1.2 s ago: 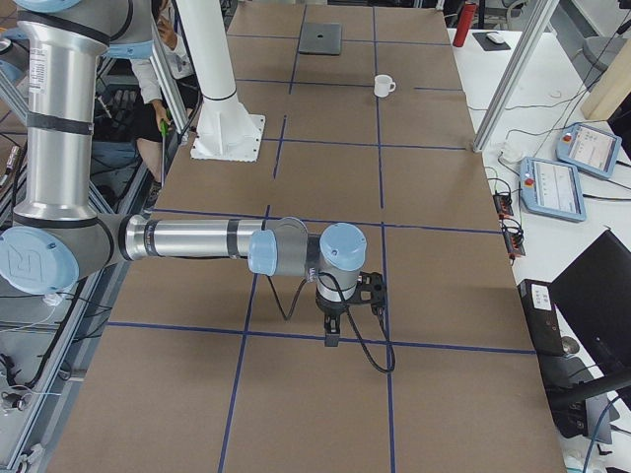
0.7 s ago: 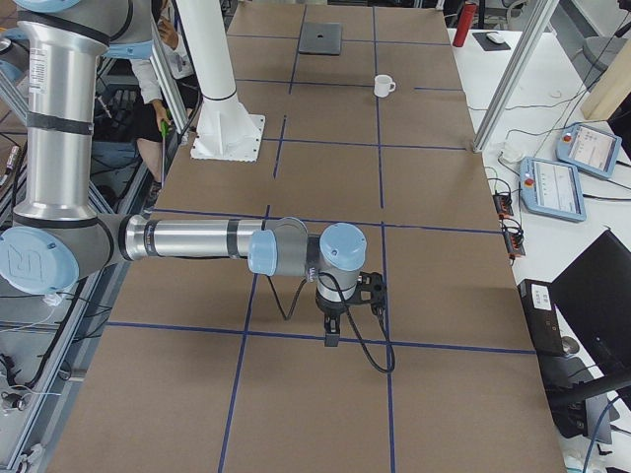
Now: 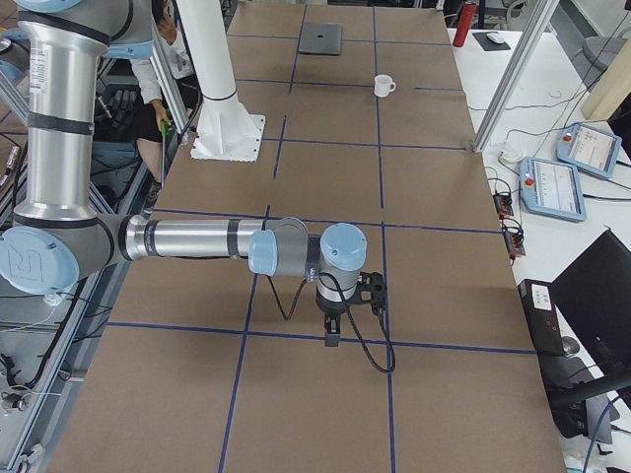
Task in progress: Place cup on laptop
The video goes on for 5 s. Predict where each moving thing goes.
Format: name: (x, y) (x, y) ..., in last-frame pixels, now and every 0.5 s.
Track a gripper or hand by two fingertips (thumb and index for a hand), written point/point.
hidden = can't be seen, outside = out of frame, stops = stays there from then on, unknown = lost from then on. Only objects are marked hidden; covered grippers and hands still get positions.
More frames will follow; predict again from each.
white mug: (384, 86) (384, 86) (384, 86) (384, 86) (385, 83) (387, 81) (390, 65) (387, 33) (362, 21) (338, 16) (329, 20)
right gripper: outside outside outside (400, 85)/(400, 80) (399, 86)/(399, 82) (398, 87)/(398, 84) (400, 73)/(400, 70) (397, 40)/(397, 38) (370, 29)/(370, 27) (346, 24)/(346, 22) (338, 27)/(338, 25)
seated person's hand: (169, 123)/(163, 131) (169, 123)/(163, 131) (169, 123)/(163, 131) (169, 123)/(163, 131) (169, 120)/(163, 129) (169, 118)/(163, 126) (170, 115)/(163, 124) (170, 113)/(163, 121) (170, 113)/(163, 122) (170, 112)/(164, 120) (172, 106)/(166, 112)

